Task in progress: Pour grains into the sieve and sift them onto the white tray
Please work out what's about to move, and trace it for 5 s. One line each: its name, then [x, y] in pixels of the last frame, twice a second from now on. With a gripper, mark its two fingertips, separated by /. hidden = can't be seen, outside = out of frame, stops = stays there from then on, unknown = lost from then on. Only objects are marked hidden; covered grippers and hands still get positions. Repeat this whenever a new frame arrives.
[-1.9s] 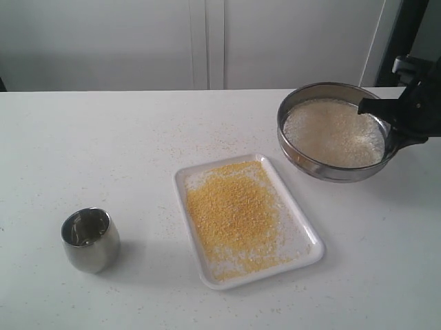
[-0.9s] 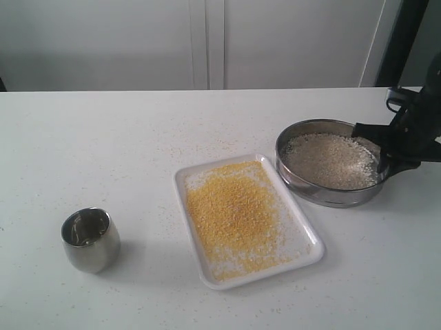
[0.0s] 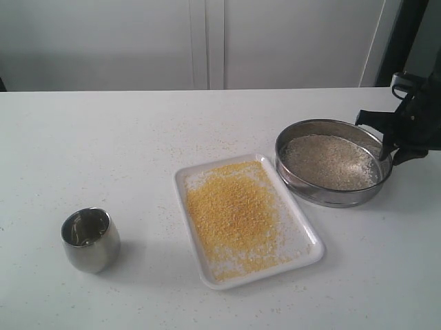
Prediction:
robot's right gripper: [382, 158]/[396, 163] [391, 141]/[405, 146] [393, 145]/[393, 145] [386, 149]/[386, 149] [435, 148]/[435, 148] outside outside outside outside stops

